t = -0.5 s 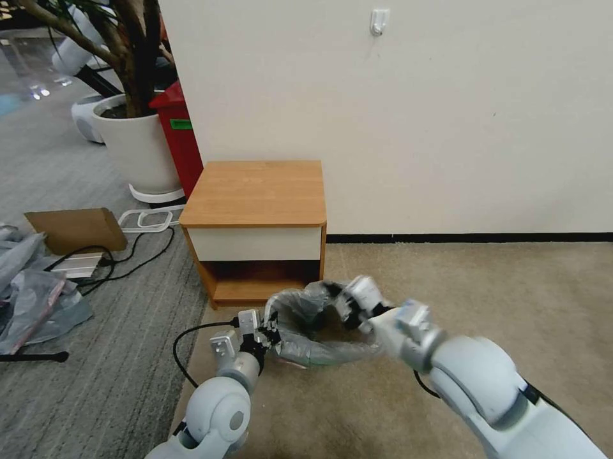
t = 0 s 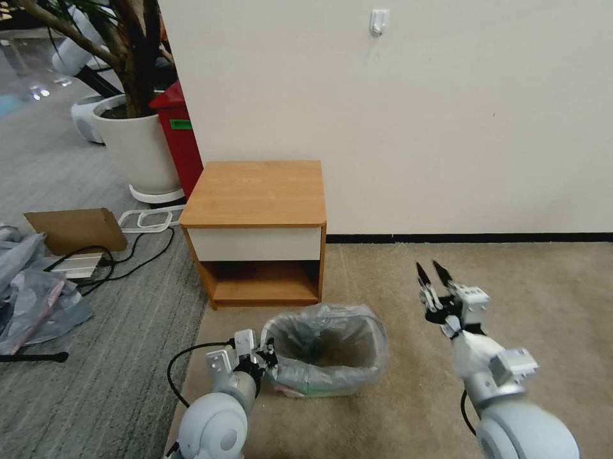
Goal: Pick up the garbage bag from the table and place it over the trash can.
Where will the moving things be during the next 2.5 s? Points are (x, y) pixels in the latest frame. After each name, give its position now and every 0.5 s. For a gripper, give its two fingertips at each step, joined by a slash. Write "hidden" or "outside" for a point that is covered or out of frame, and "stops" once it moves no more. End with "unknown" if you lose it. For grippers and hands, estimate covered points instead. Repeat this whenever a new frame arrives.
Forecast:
trash can with gray bag: (324, 352) (329, 362) (333, 373) stops
robot's left gripper: (271, 338)/(273, 337) (279, 359)/(281, 359) (277, 362)/(288, 359) (265, 363)/(299, 357) (218, 308)/(262, 312) (177, 296)/(225, 307)
robot's right gripper: (430, 262)/(417, 264) (462, 275)/(418, 276) (468, 275)/(418, 277) (463, 275)/(414, 277) (467, 299)/(419, 298) (467, 298)/(419, 297)

